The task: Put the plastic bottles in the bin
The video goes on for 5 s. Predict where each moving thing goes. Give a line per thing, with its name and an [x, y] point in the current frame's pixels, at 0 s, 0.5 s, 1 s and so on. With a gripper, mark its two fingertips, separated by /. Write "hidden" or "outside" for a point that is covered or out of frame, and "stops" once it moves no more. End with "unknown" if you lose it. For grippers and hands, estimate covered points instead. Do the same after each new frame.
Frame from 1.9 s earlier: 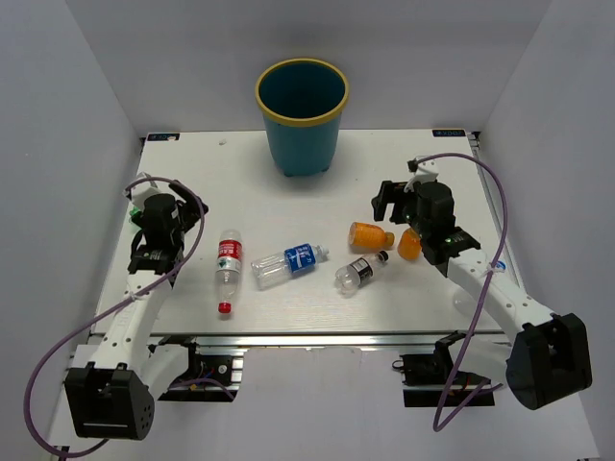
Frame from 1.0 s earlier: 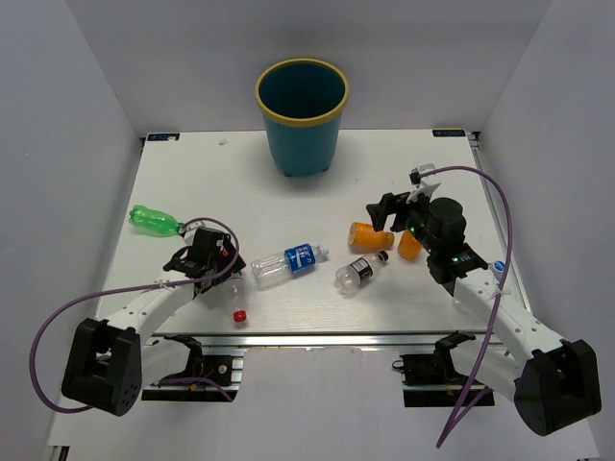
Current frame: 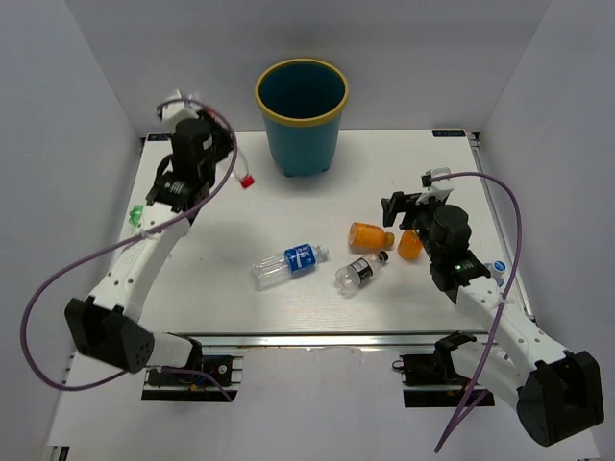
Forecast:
clear bottle with red label and cap: [222, 139] [254, 34] [307, 83] [299, 111] [288, 114] [288, 115] [288, 117] [288, 117] [288, 114] stops
clear bottle with blue label: [287, 263] [287, 263] [287, 263] [287, 263] [287, 263] [285, 260] [283, 185] [289, 70] [302, 91] hidden hidden
robot's left gripper: [211, 140]/[227, 130] [250, 33]/[266, 25] [262, 58]/[288, 45] [213, 76]/[247, 63] [199, 222]/[225, 204] [189, 236]/[211, 213] [179, 240]/[201, 216] [177, 241]/[199, 216] [177, 242]/[199, 218] [171, 245]/[192, 220] [142, 232]/[157, 205]
robot's right gripper: [383, 198]/[414, 194] [388, 199]/[419, 195] [382, 205]/[413, 198] [329, 233]/[348, 209] [292, 273]/[286, 243] [284, 275]/[277, 254] [261, 214]/[262, 197] [285, 53]/[301, 40] [277, 87]/[302, 71] [307, 112]/[334, 88] [302, 236]/[317, 215]

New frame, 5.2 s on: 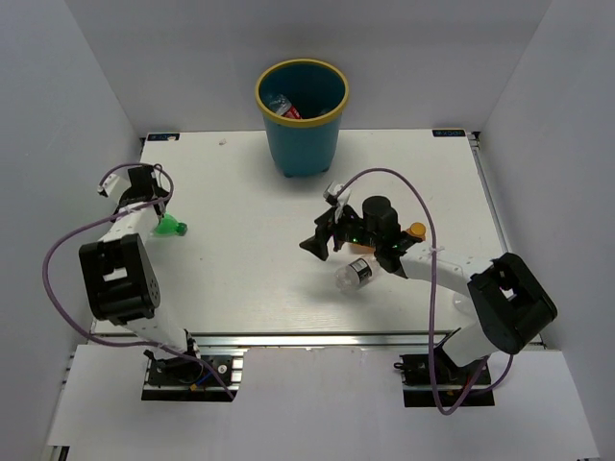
green plastic bottle: [160, 224] [162, 220] [183, 179] [230, 94] [274, 51] hidden hidden hidden hidden hidden hidden
small orange bottle: [370, 236] [370, 236] [370, 236] [370, 236] [370, 236] [370, 236] [370, 236] [370, 235] [366, 218] [343, 135] [310, 72]
robot's left gripper: [141, 228]/[156, 202] [146, 229]/[159, 210] [163, 203]/[174, 188] [221, 88]/[236, 76] [269, 42]/[283, 33] [275, 56]/[300, 45] [220, 123]/[250, 112] [194, 214]/[221, 197] [180, 221]/[205, 199] stops
robot's right gripper: [300, 242]/[314, 221] [303, 241]/[318, 220] [314, 242]/[331, 218] [319, 240]/[337, 216] [323, 240]/[342, 216] [325, 243]/[344, 220] [345, 240]/[366, 219] [359, 239]/[374, 215] [356, 231]/[367, 215] [329, 126]/[347, 106] [290, 72]/[316, 54]

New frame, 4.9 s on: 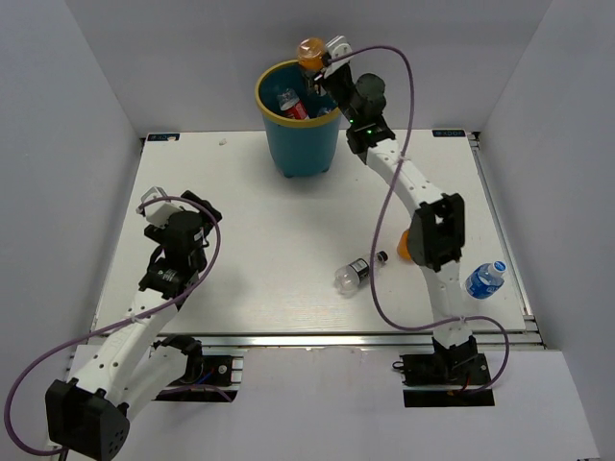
small orange bottle: [312, 59] [304, 113] hidden hidden hidden hidden hidden hidden hidden hidden hidden
small orange bottle: [411, 242] [411, 242] [411, 242] [411, 242] [411, 242] [406, 237] [347, 126] hidden hidden hidden hidden
robot's left gripper: [180, 223]/[206, 201] [186, 221]/[211, 201] [191, 222]/[217, 203] [194, 223]/[220, 204] [192, 223]/[218, 204] [191, 223]/[216, 204] [189, 225]/[215, 205] [189, 226]/[216, 207] [189, 227]/[215, 207] [195, 227]/[221, 208] [197, 226]/[223, 207]
robot's right gripper: [297, 62]/[319, 46] [292, 70]/[318, 48] [369, 177]/[401, 169] [403, 228]/[435, 227] [401, 234]/[431, 234] [399, 234]/[422, 234] [342, 124]/[365, 115] [306, 82]/[335, 72] [314, 76]/[345, 61] [364, 233]/[393, 233] [359, 263]/[385, 272]

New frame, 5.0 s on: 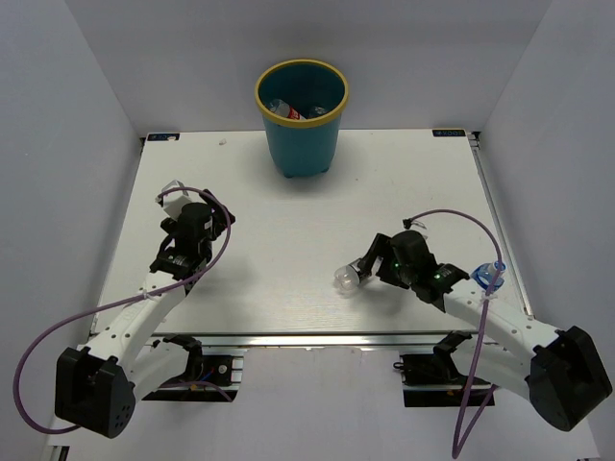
clear bottle with black label and cap: [359, 272] [358, 270] [358, 259] [344, 207] [315, 92] hidden [310, 93] stops
robot's left gripper: [197, 225]/[223, 207] [197, 225]/[223, 207] [197, 225]/[223, 207] [197, 225]/[223, 207] [196, 226]/[222, 208] [196, 227]/[222, 209] [203, 217]/[230, 201] [223, 193]/[251, 183] [226, 194]/[255, 184] [219, 195]/[248, 185] [215, 194]/[244, 183]
robot's right gripper: [359, 264]/[384, 273] [353, 262]/[377, 274] [351, 255]/[367, 263] [339, 219]/[356, 221] [306, 83]/[327, 80] [286, 82]/[316, 73] [358, 75]/[397, 67] [487, 212]/[523, 225] [480, 253]/[514, 267] [477, 253]/[510, 268] [491, 262]/[501, 267]

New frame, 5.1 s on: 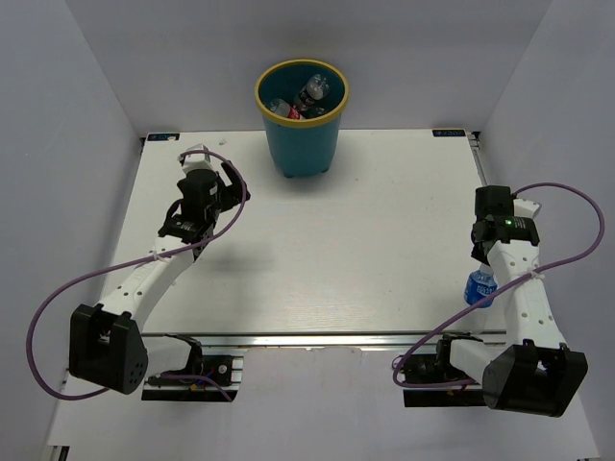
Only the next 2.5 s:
clear bottle with blue label and blue-topped cap: [479, 295] [440, 229] [400, 163] [363, 123] [342, 111] [322, 101]
robot's left gripper: [214, 194]/[244, 183] [214, 194]/[243, 183] [209, 194]/[238, 182] [203, 196]/[232, 183] stops
robot's right gripper: [491, 262]/[501, 267] [481, 230]/[492, 234] [420, 140]/[430, 140] [327, 45]/[338, 40] [292, 60]/[321, 49] [329, 55]/[364, 45]

